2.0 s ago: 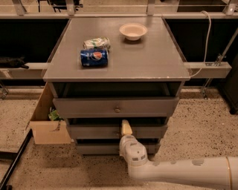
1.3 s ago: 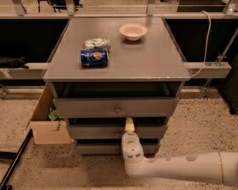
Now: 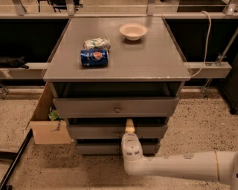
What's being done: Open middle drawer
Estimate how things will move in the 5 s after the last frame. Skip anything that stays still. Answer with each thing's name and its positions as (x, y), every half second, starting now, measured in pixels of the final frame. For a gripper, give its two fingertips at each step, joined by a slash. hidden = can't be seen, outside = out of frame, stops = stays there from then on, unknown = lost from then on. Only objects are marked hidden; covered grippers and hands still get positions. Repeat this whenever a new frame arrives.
robot gripper: (129, 119)/(128, 149) (131, 122)/(129, 151) (130, 122)/(129, 151) (127, 118)/(126, 146) (127, 116)/(126, 144) (127, 117)/(126, 141) (128, 121)/(127, 137) (128, 124)/(128, 133) stops

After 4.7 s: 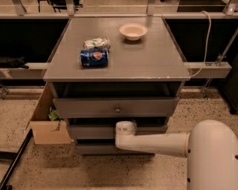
robot gripper: (129, 126)/(128, 131) (129, 126)/(128, 132) (129, 127)/(129, 133) (130, 128)/(129, 134) (130, 128)/(129, 134) (130, 129)/(129, 135) (131, 129)/(130, 135) (132, 130)/(131, 136) stops

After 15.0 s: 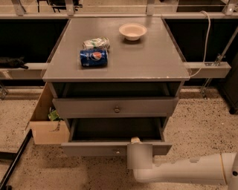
robot gripper: (135, 139)/(134, 145) (135, 138)/(134, 145) (134, 133)/(134, 150) (133, 128)/(134, 156) (135, 127)/(136, 157) (136, 128)/(138, 158) (137, 127)/(139, 157) (136, 127)/(140, 156) (134, 128)/(140, 157) (134, 127)/(141, 156) (134, 123)/(141, 152)

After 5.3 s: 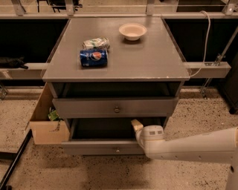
robot gripper: (133, 121)/(141, 149) (134, 122)/(141, 149) (136, 125)/(141, 151) (138, 135)/(140, 146) (139, 138)/(141, 144) (139, 138)/(141, 144) (139, 139)/(141, 145) (140, 141)/(141, 147) stops

